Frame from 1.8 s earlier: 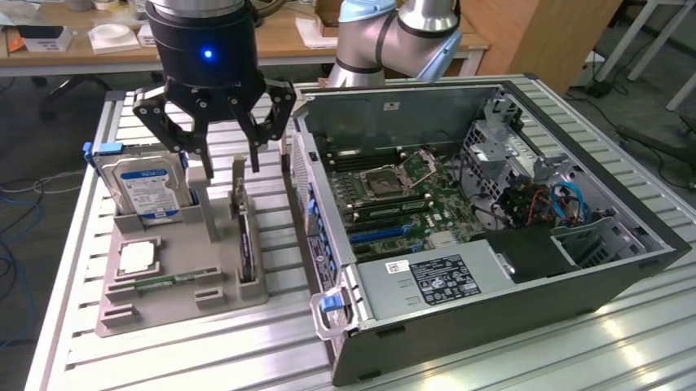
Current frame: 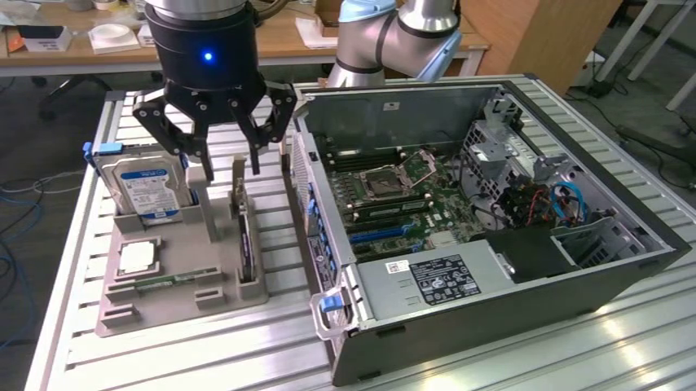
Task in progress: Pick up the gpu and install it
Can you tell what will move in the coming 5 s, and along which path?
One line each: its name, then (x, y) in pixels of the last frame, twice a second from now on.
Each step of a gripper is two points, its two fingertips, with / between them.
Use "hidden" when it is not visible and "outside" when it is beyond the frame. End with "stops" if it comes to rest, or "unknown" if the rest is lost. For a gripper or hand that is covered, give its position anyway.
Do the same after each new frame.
gripper: (254, 174)/(213, 180) (254, 173)/(213, 179) (254, 172)/(213, 178) (254, 172)/(213, 178) (254, 173)/(213, 179) (254, 178)/(214, 184) (254, 184)/(215, 190) (255, 188)/(216, 194) (251, 193)/(213, 199) (252, 197)/(214, 203) (252, 202)/(215, 208)

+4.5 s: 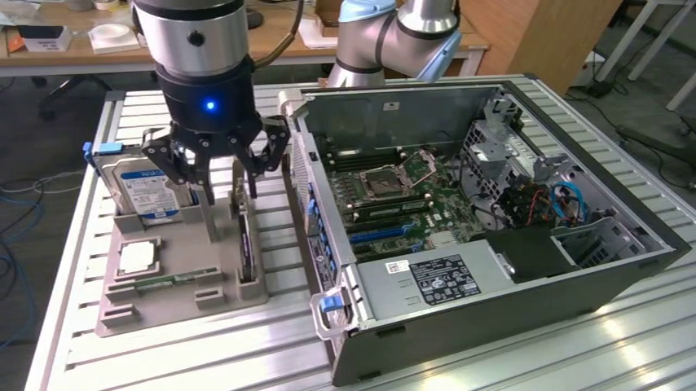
gripper: (252, 197)/(214, 203) (252, 202)/(215, 208) (253, 207)/(216, 213) (253, 212)/(218, 218) (254, 216)/(219, 222) stops

